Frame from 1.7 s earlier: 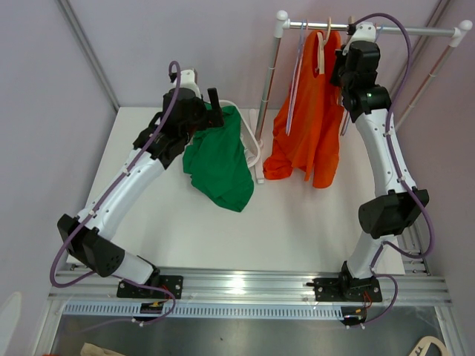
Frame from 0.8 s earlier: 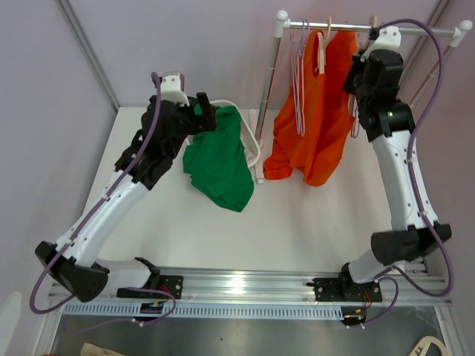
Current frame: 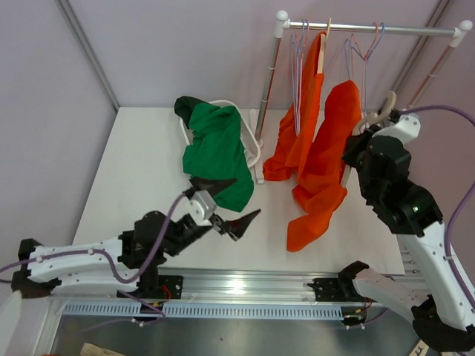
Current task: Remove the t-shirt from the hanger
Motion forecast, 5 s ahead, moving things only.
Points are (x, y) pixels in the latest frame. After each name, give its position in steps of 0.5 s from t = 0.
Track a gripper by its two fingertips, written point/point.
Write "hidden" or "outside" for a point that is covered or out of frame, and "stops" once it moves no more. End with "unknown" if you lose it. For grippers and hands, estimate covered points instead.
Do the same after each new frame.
orange t-shirt: (324, 167) (324, 172) (325, 176) (323, 184) (321, 194) (316, 196) (306, 187) (295, 185) (272, 182) (250, 180) (223, 171)
rounded beige hanger: (355, 142) (355, 148) (354, 154) (351, 158) (347, 163) (342, 168) (337, 179) (339, 192) (342, 162) (345, 132) (347, 103)
robot's left gripper: (239, 180)/(261, 208) (286, 226)/(304, 258) (297, 208)/(316, 236) (316, 233)/(316, 233) (317, 274)/(317, 274) (317, 261)/(317, 261) (303, 199)/(303, 199) (288, 160)/(288, 160) (288, 186)/(288, 186) (271, 155)/(271, 155) (251, 79)/(251, 79)
robot's right gripper: (352, 137)/(353, 138) (355, 154)/(355, 155) (349, 153)/(349, 153) (347, 150)/(348, 150) (346, 153)/(347, 154) (341, 150)/(341, 150) (337, 155)/(337, 156) (336, 181)/(337, 182) (347, 177)/(347, 177) (348, 141)/(349, 141) (346, 94)/(346, 94)

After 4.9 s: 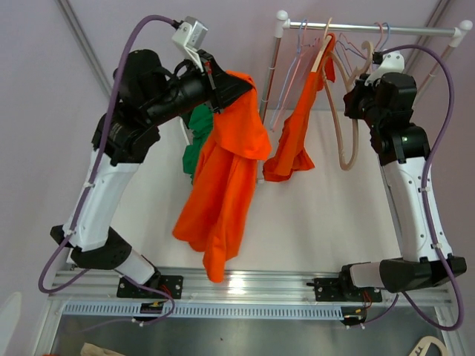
orange t-shirt: (226, 175) (209, 144) (193, 114) (197, 127) (202, 143) (203, 151) (203, 153) (202, 152) (200, 150) stops
rounded beige hanger: (347, 105) (348, 90) (349, 76) stops
orange t-shirt: (297, 125) (302, 120) (307, 115) (307, 116) (306, 118) (303, 120) (300, 122) stops
robot's left gripper: (250, 83)/(250, 83) (214, 16)/(214, 16) (179, 7)/(179, 7) (203, 77)/(203, 77) (236, 115)/(236, 115) (230, 139)/(230, 139) (223, 142)/(234, 131) (210, 114)/(229, 102) stops
robot's right gripper: (347, 97)/(347, 97) (345, 71)/(345, 71) (348, 69)/(348, 69) (350, 69)/(351, 69) (351, 69)/(352, 69) (346, 69)/(368, 72) (347, 65)/(374, 68) (327, 56)/(349, 58) (307, 60)/(323, 60) (310, 59)/(325, 59) (313, 59)/(328, 59)

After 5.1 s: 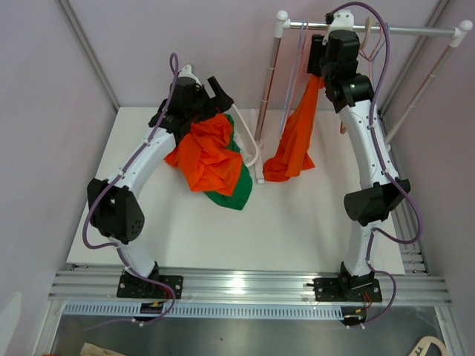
orange t-shirt: (298, 123) (298, 123) (298, 123) (298, 123) (301, 122) (303, 120) (309, 123) (314, 147) (316, 173) (307, 173) (304, 172)
light wooden hanger: (317, 69) (316, 69) (315, 69) (316, 69) (318, 69) (320, 68) (327, 69) (335, 101) (339, 136) (326, 139) (319, 139)
robot's left gripper: (211, 111)/(232, 101) (213, 111)/(234, 102) (213, 112)/(234, 103) (214, 112)/(235, 103) (215, 112)/(235, 103) (214, 113)/(235, 104) (210, 104)/(233, 99) (218, 113)/(243, 114) (269, 188)/(290, 213) (299, 218)/(320, 249) (309, 208)/(318, 217)
robot's right gripper: (313, 59)/(328, 59) (308, 54)/(325, 55) (309, 54)/(319, 55) (311, 57)/(323, 58) (321, 59)/(325, 60) (322, 57)/(325, 57) (328, 50)/(332, 50) (335, 95)/(338, 95) (339, 121)/(342, 122) (324, 123)/(327, 124) (317, 124)/(321, 125)

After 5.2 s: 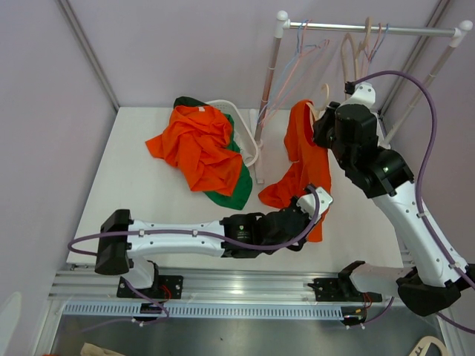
orange t-shirt: (304, 172) (298, 203) (295, 205) (291, 201) (288, 194) (278, 154) (248, 118) (229, 103) (219, 120) (216, 124) (215, 123)
light wooden hanger: (318, 139) (315, 145) (323, 153) (334, 170) (338, 167) (322, 125) (332, 89) (328, 75) stops
robot's left gripper: (317, 214)/(317, 214) (310, 268)/(310, 268) (311, 282)/(311, 282) (298, 191)/(298, 191) (296, 186)/(296, 186) (270, 79)/(270, 79) (244, 31)/(244, 31) outside (211, 63)/(211, 63) (217, 107)/(217, 107) (216, 133)/(218, 132)
robot's right gripper: (316, 123)/(319, 124) (310, 123)/(313, 124) (315, 125)/(318, 126) (324, 144)/(327, 145) (336, 145)/(339, 146) (320, 100)/(323, 101) (337, 60)/(340, 61) (327, 53)/(330, 53) (326, 55)/(329, 55) stops

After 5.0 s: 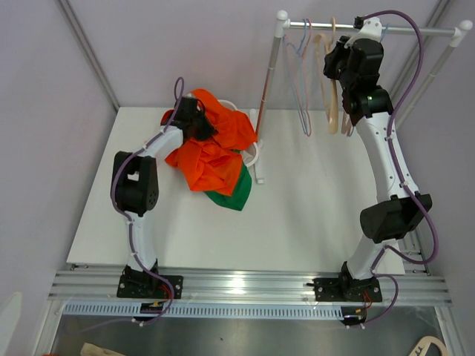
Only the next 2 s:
robot's left gripper: (216, 134)/(217, 133) (207, 121)/(225, 110) (196, 93)/(219, 86) (187, 118)/(211, 116) (186, 179)/(207, 183)
robot's right gripper: (328, 57)/(331, 58) (328, 57)/(331, 58) (328, 52)/(339, 54) (330, 87)/(364, 92) (307, 176)/(333, 176)

